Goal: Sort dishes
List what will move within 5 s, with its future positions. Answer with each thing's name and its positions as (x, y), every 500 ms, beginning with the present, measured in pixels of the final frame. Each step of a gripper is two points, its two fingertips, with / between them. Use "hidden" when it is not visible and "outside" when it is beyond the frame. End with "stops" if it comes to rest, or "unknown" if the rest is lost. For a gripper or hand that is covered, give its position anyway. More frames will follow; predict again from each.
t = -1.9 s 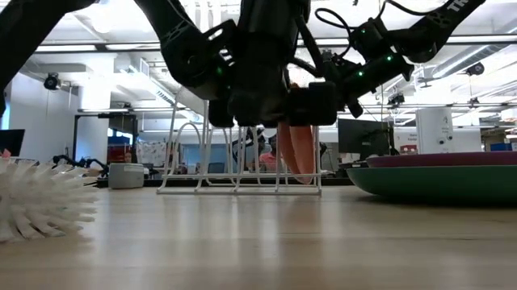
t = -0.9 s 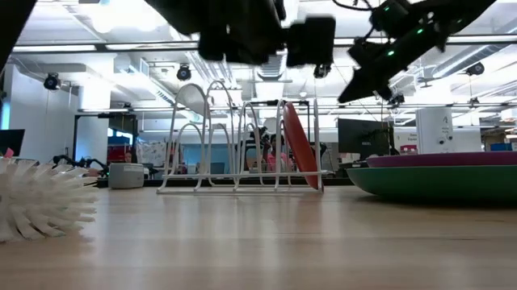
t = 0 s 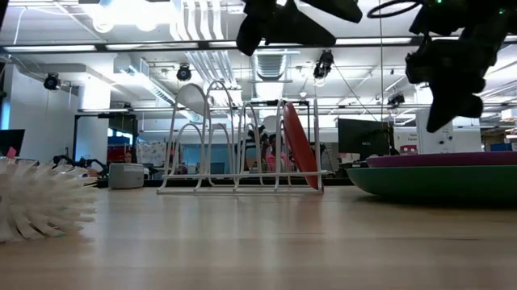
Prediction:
purple plate: (452, 164) (452, 164) (452, 164) (450, 164) (441, 143) (433, 107) (406, 86) (379, 65) (360, 58) (345, 55) (304, 35)
robot's left gripper: (334, 41)/(356, 20) (322, 61)/(344, 43) (315, 67)/(336, 52) (311, 67)/(333, 54) (308, 66)/(330, 53) (319, 55)/(341, 39) (320, 63)/(342, 46) (319, 68)/(341, 51) (325, 61)/(339, 50) (319, 59)/(322, 57) (272, 28)/(275, 27)
robot's right gripper: (430, 130)/(430, 130) (454, 148)/(455, 149) (455, 160)/(459, 161) (453, 165)/(454, 165) (433, 139)/(433, 139) (422, 99)/(422, 99) (411, 68)/(411, 68) (395, 44)/(395, 44) (389, 35)/(389, 35) (389, 34)/(390, 35) (395, 27)/(399, 36)

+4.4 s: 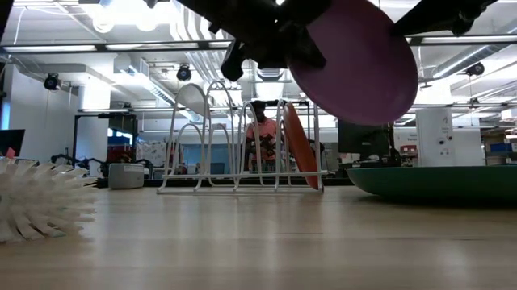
purple plate: (353, 59) (312, 39) (280, 23) (281, 25) (284, 32) (287, 46) (280, 50) (285, 53) (292, 57) (299, 55) (306, 55)
robot's left gripper: (321, 60)/(324, 58) (282, 35)/(285, 34) (256, 24)/(259, 23) (262, 33)/(265, 32) (263, 39)/(266, 38) (265, 55)/(268, 55) (260, 56)/(263, 55) (265, 58)/(268, 57) (273, 63)/(277, 62) (287, 57)/(291, 57) (291, 59)/(295, 59)
robot's right gripper: (389, 35)/(389, 35) (393, 25)/(396, 33) (397, 40)/(402, 49) (396, 42)/(402, 51) (397, 44)/(402, 52) (397, 46)/(402, 55) (397, 47)/(402, 56) (397, 48)/(403, 57) (398, 51)/(404, 59) (399, 55)/(405, 63) (400, 57)/(405, 66)

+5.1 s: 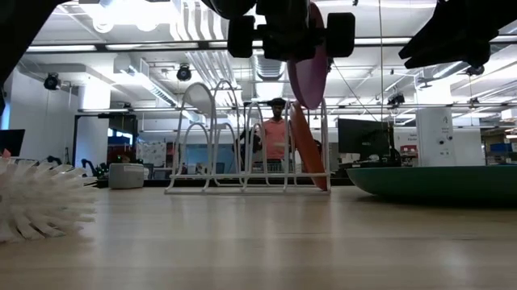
purple plate: (307, 56) (304, 61) (303, 64) (305, 65) (306, 80) (306, 99) (309, 106) (310, 143) stops
robot's left gripper: (291, 60)/(295, 60) (287, 68)/(291, 68) (288, 72)/(291, 72) (289, 71)/(294, 71) (289, 73)/(301, 72) (286, 65)/(304, 64) (283, 49)/(304, 51) (286, 34)/(306, 37) (289, 26)/(309, 30) (247, 17)/(266, 20) outside
robot's right gripper: (400, 57)/(405, 66) (401, 60)/(406, 69) (401, 60)/(406, 69) (401, 60)/(406, 69) (401, 60)/(406, 69) (401, 61)/(406, 69) (401, 61)/(406, 70) (402, 61)/(407, 70) (403, 63)/(408, 72) (416, 88)/(421, 94) (409, 93)/(414, 96)

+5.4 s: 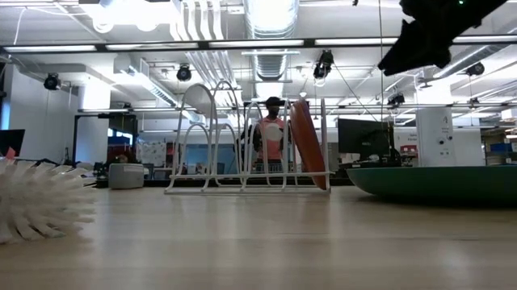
robot's left gripper: outside/(184, 1) outside (200, 51)/(209, 50) (188, 79)/(196, 79) (178, 99)/(187, 101) (182, 107)/(191, 109) (179, 109)/(189, 111) (175, 112)/(184, 114) (166, 120)/(176, 122) (162, 118)/(171, 119) (161, 103)/(170, 105)
robot's right gripper: (380, 68)/(385, 73) (351, 74)/(355, 77) (344, 104)/(344, 104) (328, 121)/(328, 121) (313, 120)/(313, 120) (301, 114)/(301, 114) (331, 97)/(331, 97) (319, 114)/(319, 114) (309, 117)/(309, 117) (306, 115)/(306, 115) (304, 115)/(304, 115)

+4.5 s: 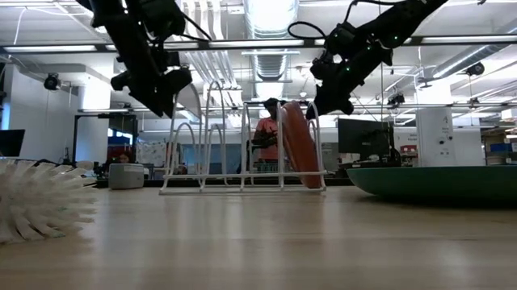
robot's left gripper: (162, 118)/(171, 119) (161, 103)/(170, 105) (152, 77)/(159, 80) (168, 88)/(168, 88) (180, 93)/(180, 93) (180, 93)/(180, 93) (177, 88)/(177, 88) (166, 87)/(166, 87) (207, 25)/(207, 25) (255, 57)/(255, 57) (355, 101)/(355, 101)
robot's right gripper: (306, 115)/(306, 115) (304, 115)/(304, 115) (318, 125)/(318, 125) (324, 124)/(324, 124) (317, 118)/(317, 118) (312, 114)/(312, 114) (308, 111)/(308, 111) (336, 129)/(336, 129) (380, 116)/(380, 116) (431, 123)/(431, 123) (457, 148)/(458, 149)

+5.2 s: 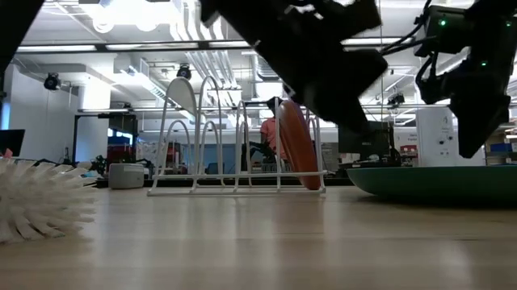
large green plate: (457, 184) (450, 185) (442, 186) (435, 186) stops
orange patterned plate: hidden hidden hidden (448, 168) (440, 158) (432, 149) (423, 139) (410, 121) (397, 102) (378, 84) (352, 67)
robot's left gripper: (367, 132)/(367, 132) (389, 167)/(389, 167) (379, 178)/(379, 178) (379, 178)/(379, 178) (379, 168)/(379, 168) (384, 119)/(384, 119) (364, 27)/(365, 27) (319, 67)/(332, 57) (332, 84)/(352, 72) (346, 71)/(355, 66) (342, 43)/(345, 42)
robot's right gripper: (463, 154)/(466, 156) (461, 162)/(467, 166) (441, 166)/(446, 172) (428, 177)/(428, 178) (418, 153)/(418, 153) (411, 130)/(411, 130) (403, 101)/(403, 101) (398, 67)/(398, 67) (392, 33)/(392, 33) (384, 24)/(384, 24) (385, 19)/(385, 19)

